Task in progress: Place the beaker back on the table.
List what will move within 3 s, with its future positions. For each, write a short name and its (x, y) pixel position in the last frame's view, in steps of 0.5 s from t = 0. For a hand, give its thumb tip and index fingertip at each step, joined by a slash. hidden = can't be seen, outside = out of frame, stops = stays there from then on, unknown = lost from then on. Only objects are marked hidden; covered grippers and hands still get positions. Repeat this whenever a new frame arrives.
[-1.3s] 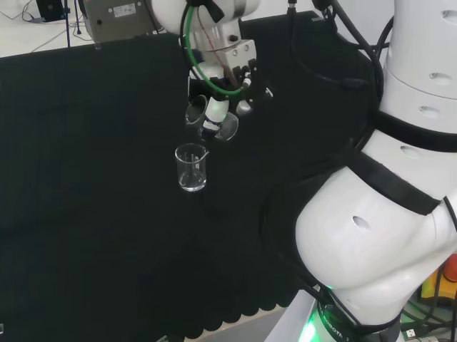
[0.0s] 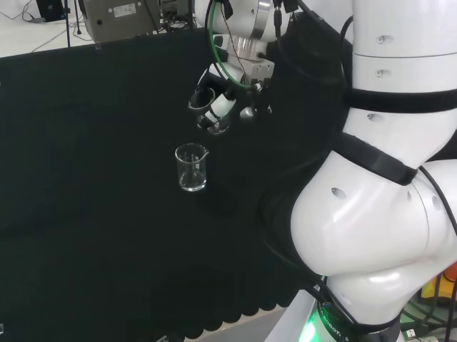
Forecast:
clear glass beaker: (209, 112) (200, 119) (195, 121) stops
robot hand: (201, 127)/(202, 98) (191, 133)/(191, 103) (185, 134)/(186, 105) (184, 133)/(184, 104) (186, 129)/(181, 100) (192, 121)/(185, 91) (195, 117)/(187, 85)

